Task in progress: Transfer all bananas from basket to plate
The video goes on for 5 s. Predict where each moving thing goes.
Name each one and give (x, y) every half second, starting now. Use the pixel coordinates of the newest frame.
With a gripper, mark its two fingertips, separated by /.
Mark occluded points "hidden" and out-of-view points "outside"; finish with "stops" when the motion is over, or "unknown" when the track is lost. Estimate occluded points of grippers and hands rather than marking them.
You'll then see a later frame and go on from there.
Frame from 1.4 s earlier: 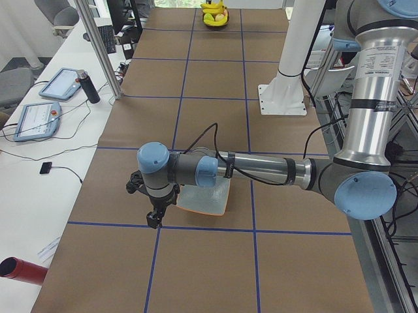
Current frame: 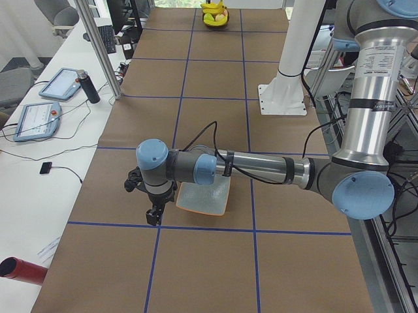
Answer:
robot's right gripper: (210, 4)/outside (211, 3)/outside (214, 4)/outside (217, 5)/outside (219, 6)/(219, 1) (220, 7)/(220, 2) (220, 7)/(220, 4) (220, 8)/(220, 5) (220, 8)/(220, 6) (219, 7)/(219, 6) (215, 2)/outside

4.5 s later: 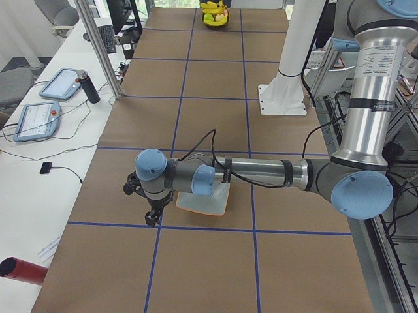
yellow banana: (211, 6) (213, 6) (215, 5) (211, 12) (203, 27) (194, 42) (199, 50) (201, 53) stops
robot's left gripper: (157, 222)/(170, 201) (156, 221)/(168, 200) (146, 204)/(157, 184) (146, 172)/(154, 154) (161, 135)/(163, 118) (173, 102)/(172, 86) (187, 82)/(186, 66) (197, 73)/(197, 57) (200, 66)/(201, 50) stops
robot's right gripper: (219, 7)/(219, 6) (215, 2)/outside outside (194, 4)/(194, 2) (194, 21)/(194, 19) (205, 43)/(204, 42) (210, 55)/(210, 54) (212, 56)/(211, 55) (213, 56)/(212, 56) stops

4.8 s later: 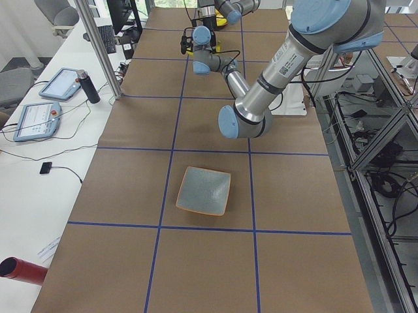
yellow banana: (204, 52) (204, 52) (204, 52) (204, 52) (203, 52) (201, 55) (199, 59) (197, 68) (193, 99) (190, 137) (194, 161)
robot's left gripper: (199, 63)/(201, 47) (198, 62)/(200, 47) (199, 62)/(200, 49) (201, 61)/(201, 51) (201, 59)/(201, 54) (201, 60)/(201, 54) (201, 63)/(200, 57) (194, 76)/(194, 70) (189, 104)/(190, 98) (185, 143)/(187, 137) (191, 171)/(194, 166)
robot's right gripper: (215, 54)/(214, 54) (215, 54)/(214, 54) (215, 54)/(214, 54) (215, 54)/(214, 54) (215, 54)/(214, 54) (214, 51)/(213, 50) (210, 40)/(210, 40) (199, 26)/(201, 26) (187, 23)/(190, 20) (192, 26)/(193, 21) (195, 28)/(195, 22)

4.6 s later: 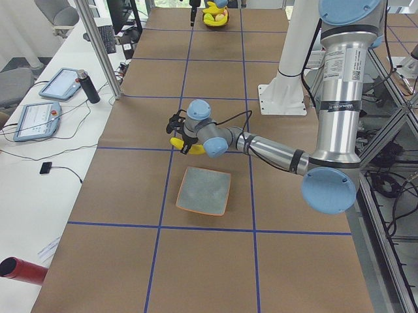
yellow banana: (189, 148) (195, 167) (201, 185) (203, 187) (204, 189) stops
robot's left gripper: (185, 152)/(188, 147) (193, 176)/(196, 171) (193, 190)/(197, 185) (193, 196)/(200, 187) (190, 194)/(201, 179) (175, 174)/(185, 158) (168, 161)/(178, 145) (167, 158)/(177, 142) stops
robot's right gripper: (193, 27)/(194, 21) (195, 28)/(196, 22) (195, 29)/(196, 23) (195, 30)/(196, 24) (195, 28)/(195, 22) (196, 18)/(196, 12) (205, 7)/(205, 1) (210, 6)/outside (215, 9)/(215, 2) (220, 13)/(220, 6) (222, 13)/(221, 6)

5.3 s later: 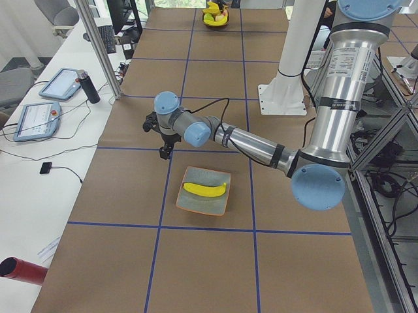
yellow banana: (213, 10) (213, 10) (212, 10) (210, 6) (206, 1) (186, 7) (174, 18) (178, 37) (185, 45) (193, 53) (200, 60)
robot's left gripper: (168, 158)/(178, 142) (168, 158)/(179, 143) (169, 158)/(179, 143) (169, 158)/(179, 143) (169, 159)/(179, 144) (169, 161)/(178, 146) (166, 152)/(175, 136) (167, 134)/(174, 119) (174, 116)/(180, 100) (188, 94)/(192, 78) (198, 80)/(202, 64)
robot's right gripper: (223, 13)/(222, 7) (224, 13)/(223, 8) (224, 13)/(223, 9) (222, 9)/(222, 6) (215, 1)/outside (195, 3)/outside (184, 24)/(184, 21) (191, 42)/(191, 39) (203, 55)/(204, 53) (212, 62)/(212, 61) (215, 65)/(215, 64)

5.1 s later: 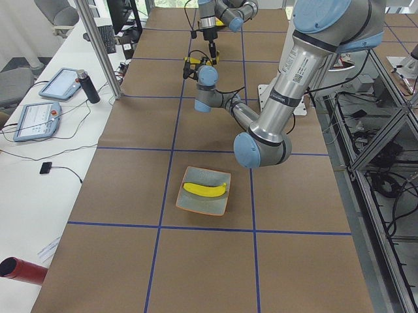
yellow banana: (201, 61) (203, 62) (205, 63) (205, 63) (205, 63) (206, 63) (205, 64) (205, 65) (204, 67) (199, 87) (193, 109)
robot's left gripper: (198, 79)/(201, 63) (195, 74)/(198, 58) (196, 75)/(199, 59) (199, 74)/(202, 58) (200, 73)/(202, 58) (200, 71)/(201, 62) (200, 71)/(201, 64) (200, 72)/(200, 65) (199, 76)/(199, 69) (190, 84)/(191, 77) (179, 110)/(179, 103)
robot's right gripper: (215, 65)/(215, 64) (218, 67)/(217, 66) (218, 67)/(218, 66) (218, 67)/(218, 66) (218, 68)/(218, 66) (218, 68)/(218, 66) (218, 67)/(218, 65) (217, 66)/(217, 63) (210, 58)/(211, 56) (200, 44)/(202, 43) (191, 37)/(195, 36)

